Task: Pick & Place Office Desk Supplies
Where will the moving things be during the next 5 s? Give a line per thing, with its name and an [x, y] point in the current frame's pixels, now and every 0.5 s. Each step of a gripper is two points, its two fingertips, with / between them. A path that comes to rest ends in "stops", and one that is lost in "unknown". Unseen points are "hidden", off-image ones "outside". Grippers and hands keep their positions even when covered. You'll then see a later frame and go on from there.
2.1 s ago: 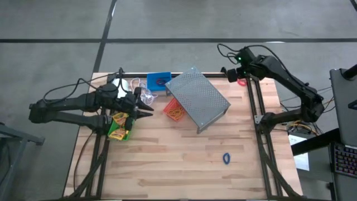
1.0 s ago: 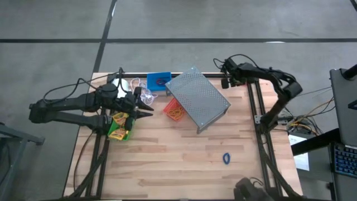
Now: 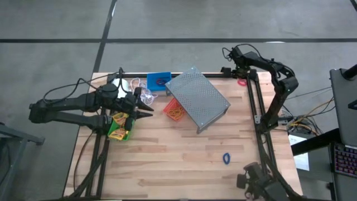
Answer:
robot's right gripper: [236, 79]/[238, 80] [236, 79]/[237, 79] [236, 76]/[238, 76] [236, 76]/[238, 76] [232, 72]/[234, 70] [242, 75]/[243, 73] [239, 75]/[240, 74] [237, 79]/[238, 78] [237, 83]/[238, 82] stops

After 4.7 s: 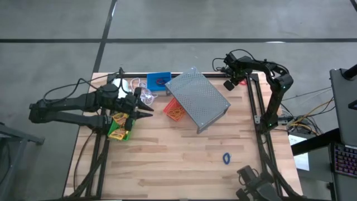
red hair tie: [243, 82] [243, 82] [242, 82] [241, 83] [241, 83] [241, 83] [240, 80] [237, 69] [214, 61] [192, 71] [173, 75]
robot's right gripper: [236, 84]/[237, 83] [237, 82]/[239, 81] [237, 82]/[238, 81] [235, 85]/[237, 84] [236, 85]/[237, 85] [236, 85]/[236, 85] [236, 80]/[236, 80] [232, 68]/[232, 68] [212, 63]/[212, 62] [191, 71]/[191, 71] [174, 76]/[174, 76]

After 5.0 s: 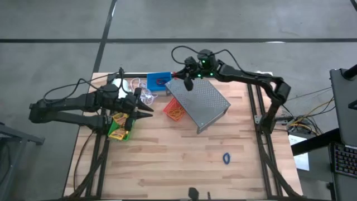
red hair tie: [173, 75] [166, 77] [165, 90] [167, 98] [167, 101] [167, 103] stops
robot's left gripper: [154, 111]/[153, 116] [154, 112]/[153, 116] [149, 95]/[150, 99] [157, 97]/[157, 101] [166, 95]/[166, 100] [165, 96]/[165, 100] [166, 102]/[165, 107] [165, 104]/[164, 109] [165, 105]/[165, 110] [166, 104]/[165, 108] [165, 105]/[165, 107]
robot's right gripper: [174, 76]/[174, 76] [164, 75]/[164, 75] [166, 91]/[166, 91] [169, 100]/[168, 100] [168, 102]/[168, 102] stops

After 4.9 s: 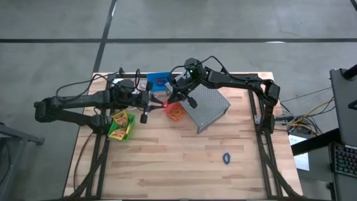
red hair tie: [165, 104] [165, 104] [166, 104] [166, 104] [162, 94] [157, 84] [152, 73] [158, 72] [157, 75] [157, 80] [157, 82]
robot's left gripper: [166, 105]/[165, 107] [165, 106]/[165, 107] [165, 106]/[165, 107] [165, 105]/[165, 106] [164, 98]/[164, 99] [156, 84]/[157, 85] [151, 73]/[151, 74] [161, 73]/[161, 73] [156, 75]/[157, 76] [156, 79]/[157, 80] [156, 86]/[157, 87]
robot's right gripper: [167, 103]/[167, 103] [167, 103]/[167, 103] [168, 105]/[166, 102] [170, 106]/[165, 101] [170, 103]/[166, 97] [176, 94]/[173, 89] [174, 103]/[170, 98] [171, 116]/[167, 111] [170, 119]/[166, 113] [166, 114]/[163, 107] [166, 115]/[163, 108]

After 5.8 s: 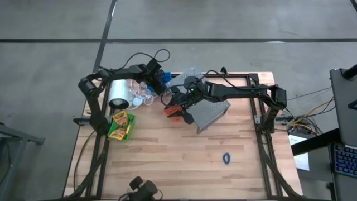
robot's left gripper: [157, 84]/[158, 86] [157, 82]/[160, 86] [157, 80]/[161, 84] [152, 69]/[155, 72] [150, 67]/[153, 72] [149, 92]/[149, 100] [151, 100]/[150, 108] stops
robot's right gripper: [167, 117]/[165, 110] [167, 117]/[165, 110] [168, 117]/[165, 110] [170, 119]/[168, 112] [187, 117]/[185, 110] [202, 130]/[201, 124] [212, 138]/[214, 134] [227, 146]/[232, 144] [231, 157]/[237, 154] [225, 162]/[231, 159] [227, 160]/[233, 158]

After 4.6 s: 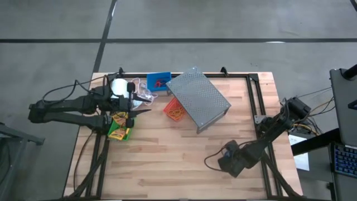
robot's right gripper: [227, 161]/[233, 158] [227, 159]/[233, 157] [229, 157]/[235, 155] [229, 154]/[236, 152] [230, 153]/[237, 151] [231, 152]/[237, 150] [230, 153]/[236, 151] [229, 153]/[236, 151] [228, 153]/[234, 150] [230, 155]/[236, 152] [232, 155]/[234, 154]

